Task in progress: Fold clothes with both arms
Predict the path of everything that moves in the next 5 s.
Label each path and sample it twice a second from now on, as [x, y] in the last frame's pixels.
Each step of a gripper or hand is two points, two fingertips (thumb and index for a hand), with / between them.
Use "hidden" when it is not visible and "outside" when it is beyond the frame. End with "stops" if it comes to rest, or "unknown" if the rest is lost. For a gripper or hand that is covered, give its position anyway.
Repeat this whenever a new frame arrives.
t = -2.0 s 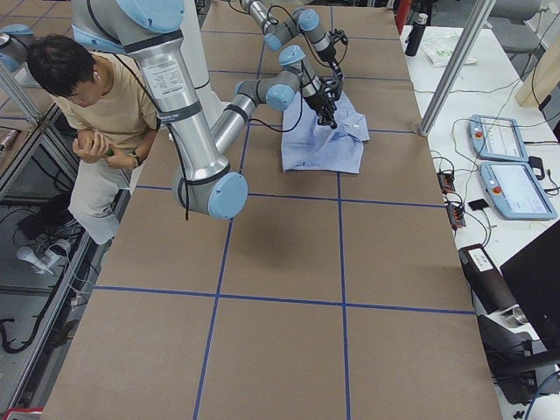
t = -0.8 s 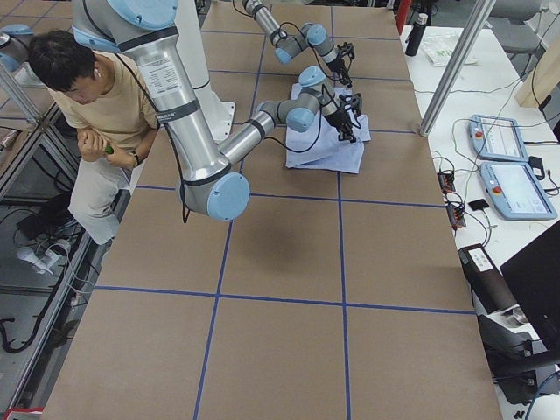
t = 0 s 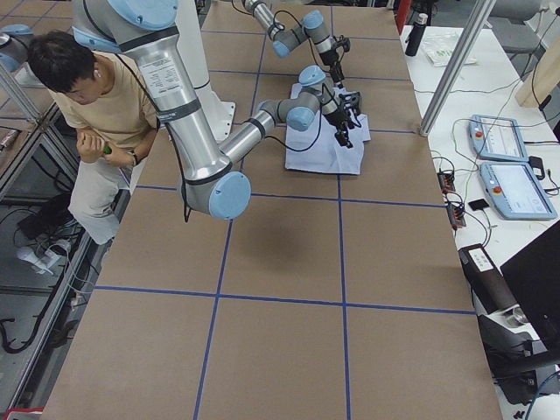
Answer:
light blue shirt: [326, 132] [326, 132] [326, 132] [326, 132] [326, 132] [329, 125] [332, 115] [338, 112] [345, 112] stops
robot's left gripper: [343, 81]/[341, 89] [316, 76]/[314, 83] [300, 84]/[298, 91] [299, 85]/[297, 92] [295, 92]/[294, 93] [297, 88]/[297, 88] [332, 75]/[332, 75] [372, 83]/[372, 83] [384, 77]/[384, 80] [380, 64]/[379, 74] [374, 69]/[374, 79]
robot's right gripper: [352, 130]/[351, 147] [350, 129]/[348, 146] [349, 129]/[347, 146] [348, 129]/[347, 146] [348, 129]/[347, 146] [347, 129]/[346, 146] [346, 130]/[345, 147] [345, 129]/[344, 146] [343, 122]/[340, 139] [330, 115]/[323, 131] [317, 126]/[309, 139]

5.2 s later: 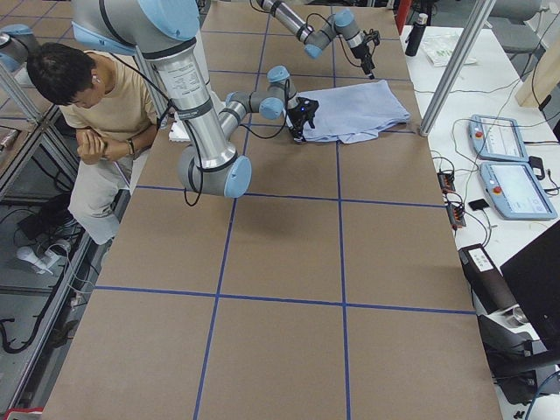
hand on the right: [102, 144]/[93, 150] [101, 146]/[91, 152] [100, 147]/[90, 154] [99, 148]/[89, 155] [99, 147]/[89, 156] stops
robot's right gripper: [313, 129]/[305, 141] [308, 131]/[299, 142] [304, 131]/[296, 141] [303, 132]/[297, 140] [301, 132]/[295, 140] [299, 133]/[293, 141] [299, 134]/[294, 142] [301, 136]/[295, 143] [302, 135]/[296, 143] [301, 133]/[298, 138] [300, 133]/[300, 133]

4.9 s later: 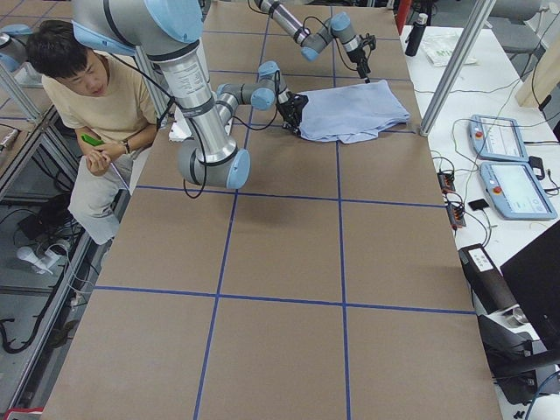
light blue shirt: [349, 112] [347, 114] [344, 115] [342, 116] [342, 116] [341, 117] [339, 117] [338, 118] [323, 116] [307, 114] [314, 115]
robot's left gripper: [369, 74]/[368, 84] [366, 71]/[365, 79] [320, 67]/[320, 67] [281, 82]/[285, 82] [266, 102]/[272, 102] [264, 108]/[271, 110] [267, 109]/[271, 110] [269, 100]/[269, 100] [261, 73]/[261, 73] [270, 62]/[270, 62] [305, 68]/[305, 68]
robot's right gripper: [300, 134]/[300, 134] [297, 129]/[297, 130] [289, 126]/[289, 126] [291, 124]/[291, 124] [292, 124]/[292, 124] [292, 124]/[292, 124] [292, 124]/[292, 124] [290, 127]/[290, 127] [269, 114]/[269, 115] [267, 105]/[266, 105] [297, 101]/[296, 101]

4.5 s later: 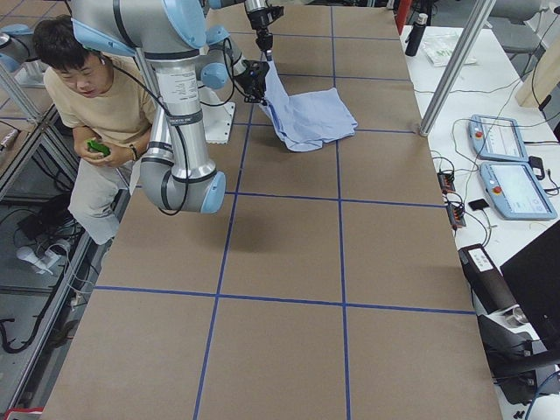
light blue shirt: [307, 114] [314, 115] [320, 115] [322, 115] stops
robot's left gripper: [269, 62]/[269, 62] [304, 68]/[305, 68] [328, 67]/[328, 67] [336, 79]/[337, 79] [340, 86]/[340, 86] [341, 83]/[343, 85] [343, 63]/[344, 71] [341, 27]/[335, 36] outside outside outside
robot's right gripper: [266, 105]/[266, 105] [296, 101]/[296, 102] [326, 99]/[326, 99] [346, 104]/[346, 104] [348, 113]/[348, 114] [350, 110]/[347, 117] [353, 96]/[349, 110] [349, 115]/[351, 131] [337, 176]/[347, 196] [285, 246]/[291, 275] [279, 266]/[282, 296]

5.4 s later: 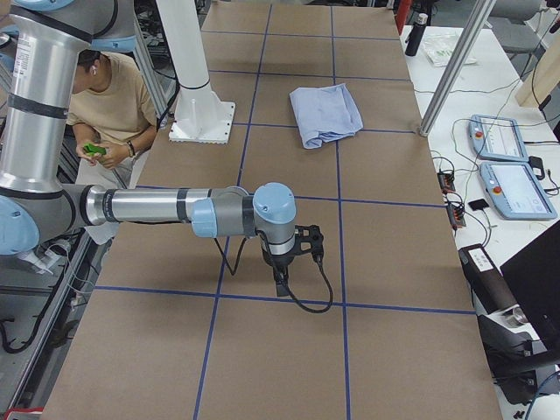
green-handled metal rod: [106, 162] [105, 162] [107, 162] [109, 163] [104, 161] [100, 160] [97, 153] [94, 145] [93, 145] [97, 158] [101, 171]
hand on the left: [96, 147]/[94, 159] [99, 145]/[94, 156] [101, 144]/[98, 155] [103, 143]/[101, 155] [99, 139]/[99, 150] [95, 135]/[97, 145] [89, 125]/[91, 136] [81, 114]/[84, 126] [79, 113]/[82, 126] [86, 131]/[87, 143] [92, 148]/[93, 160]
robot's left gripper: outside outside outside/[296, 2] stops
robot's right gripper: [280, 262]/[283, 292] [277, 258]/[280, 288] [275, 258]/[278, 288] [274, 258]/[277, 288] [274, 252]/[277, 282] [269, 252]/[271, 282] [269, 252]/[270, 282] [269, 251]/[271, 280] [270, 244]/[272, 274] stops

